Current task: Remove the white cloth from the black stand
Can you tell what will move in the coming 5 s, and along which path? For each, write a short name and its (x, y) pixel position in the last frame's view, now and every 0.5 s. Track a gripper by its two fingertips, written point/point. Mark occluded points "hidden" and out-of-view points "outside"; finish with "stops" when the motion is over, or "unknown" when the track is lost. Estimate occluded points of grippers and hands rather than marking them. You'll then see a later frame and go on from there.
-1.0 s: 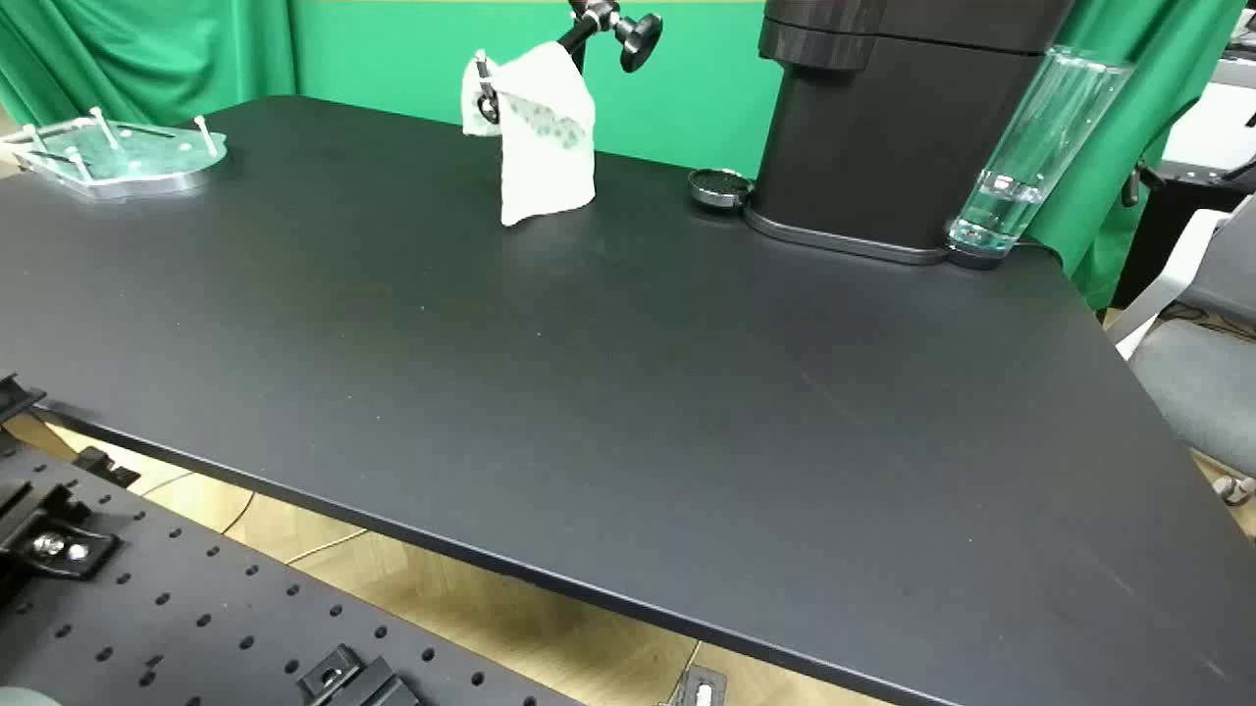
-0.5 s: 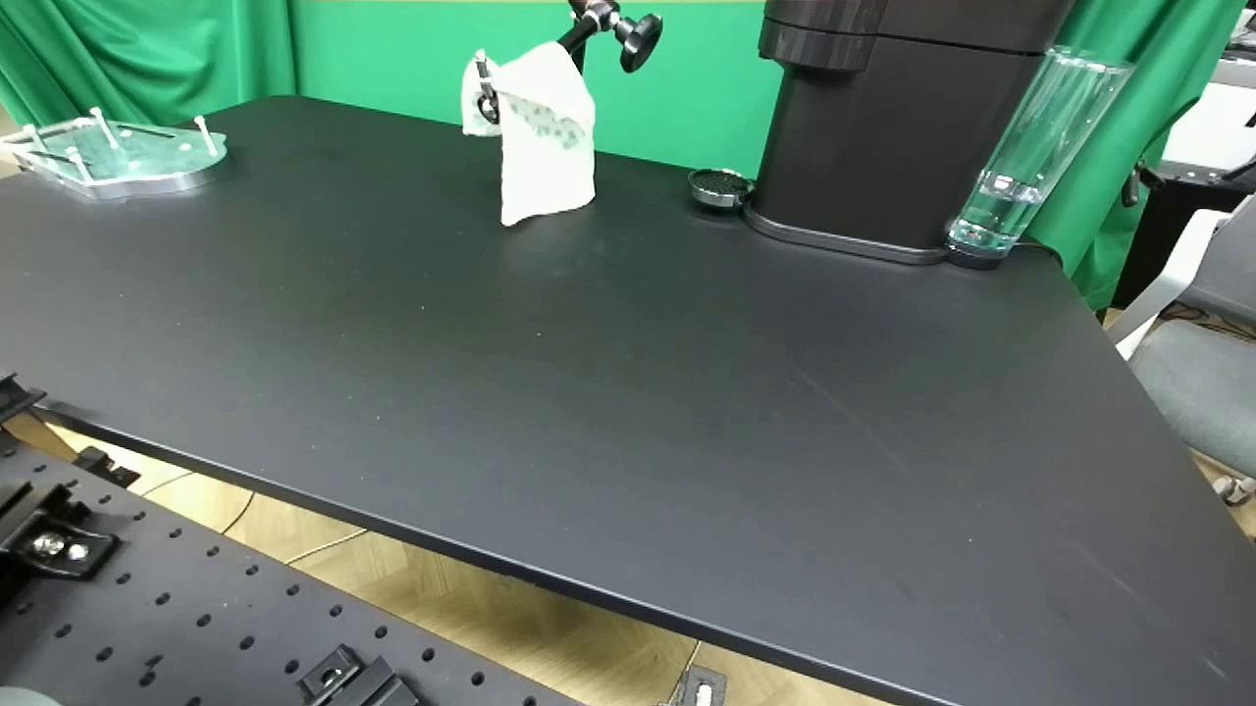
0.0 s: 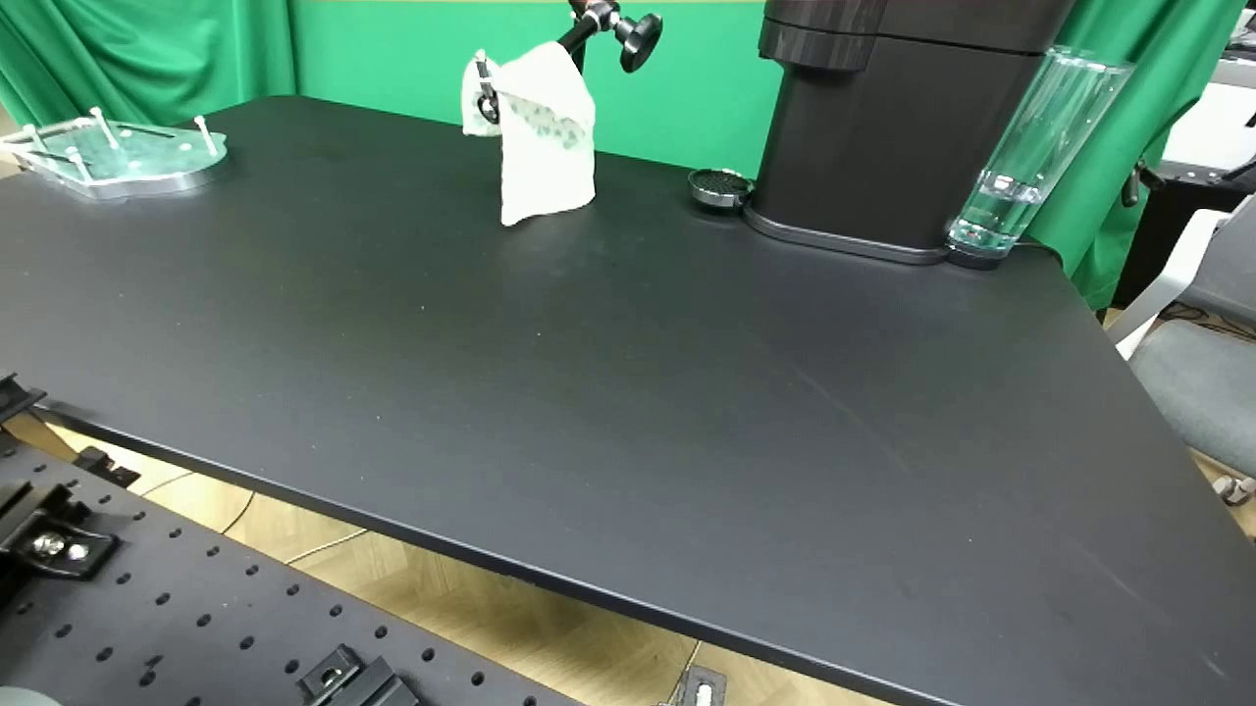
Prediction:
black robot gripper: outside outside outside outside outside outside outside (484, 26)/(566, 28) (496, 41)/(552, 41) (508, 56)/(538, 54) (518, 68)/(526, 64)

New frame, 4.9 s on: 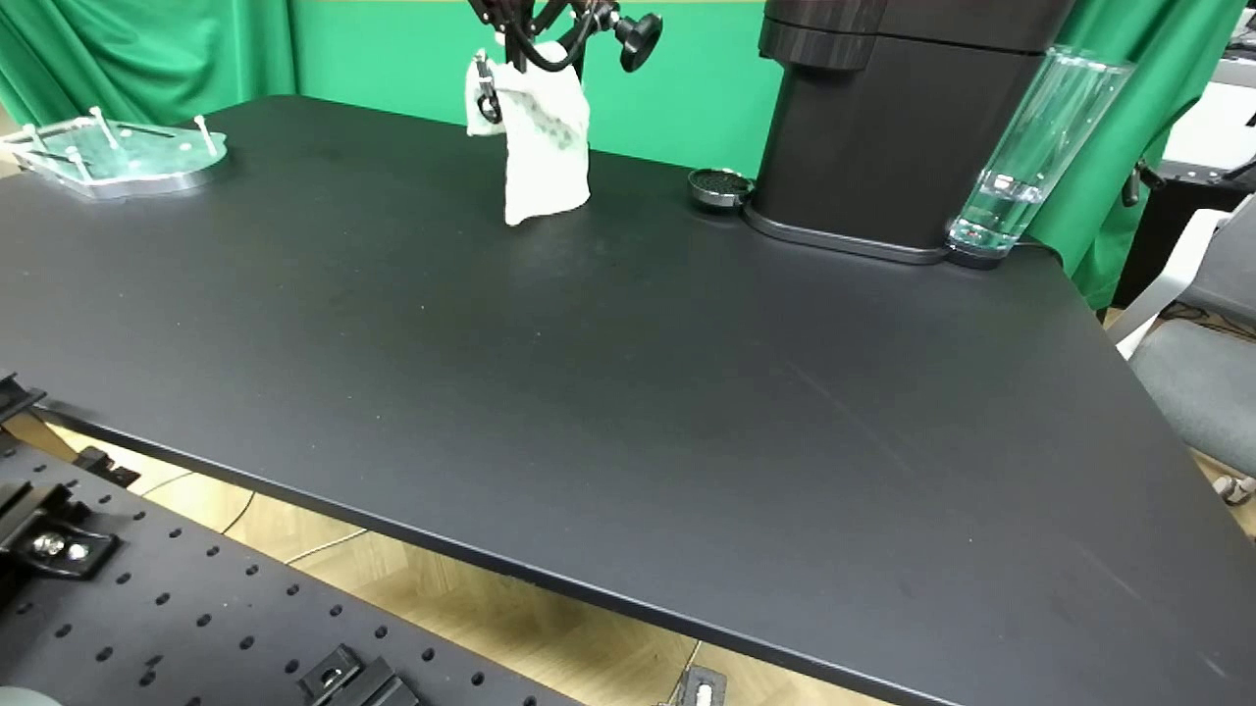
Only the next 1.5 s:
white cloth with green pattern: (538, 129) (527, 129) (503, 142) (504, 167)
black robot gripper: (518, 69)/(526, 65) (512, 66)/(520, 62) (498, 75)/(505, 71) (494, 104)/(502, 100)

